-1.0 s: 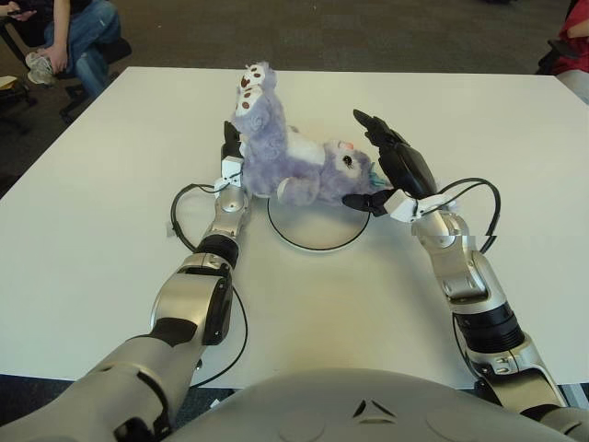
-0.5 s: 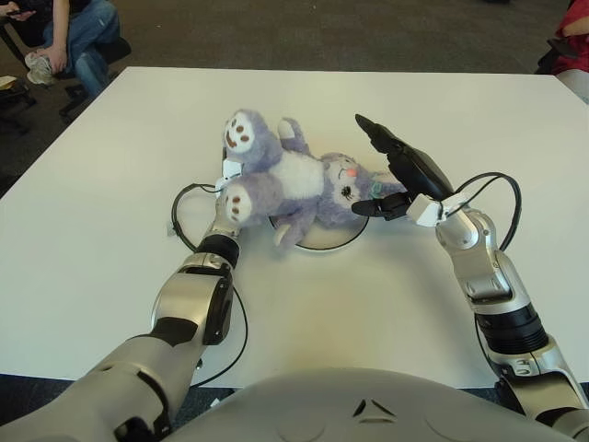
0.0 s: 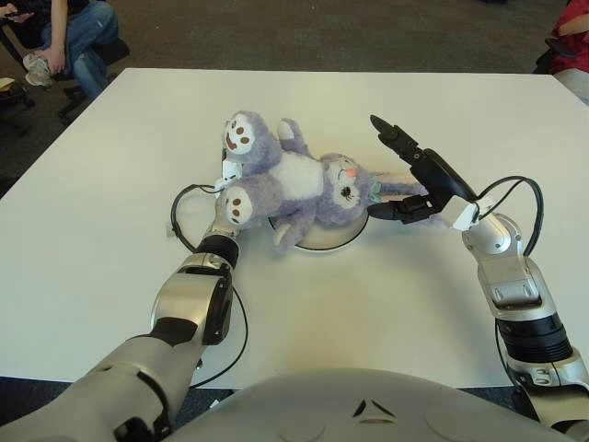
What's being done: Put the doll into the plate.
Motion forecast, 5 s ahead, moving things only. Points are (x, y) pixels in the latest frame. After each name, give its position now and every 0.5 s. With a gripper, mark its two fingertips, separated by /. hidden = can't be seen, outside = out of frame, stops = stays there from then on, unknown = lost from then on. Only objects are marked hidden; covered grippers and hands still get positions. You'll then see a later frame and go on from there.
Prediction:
right gripper: (368, 211)/(371, 116) (387, 195)/(405, 104) (400, 177)/(425, 106) (410, 159)/(441, 111) (414, 153)/(447, 117) (422, 150)/(454, 127) (435, 150)/(457, 140) (440, 152)/(457, 145) (440, 155)/(456, 150) (436, 157)/(453, 152) (430, 159)/(446, 155)

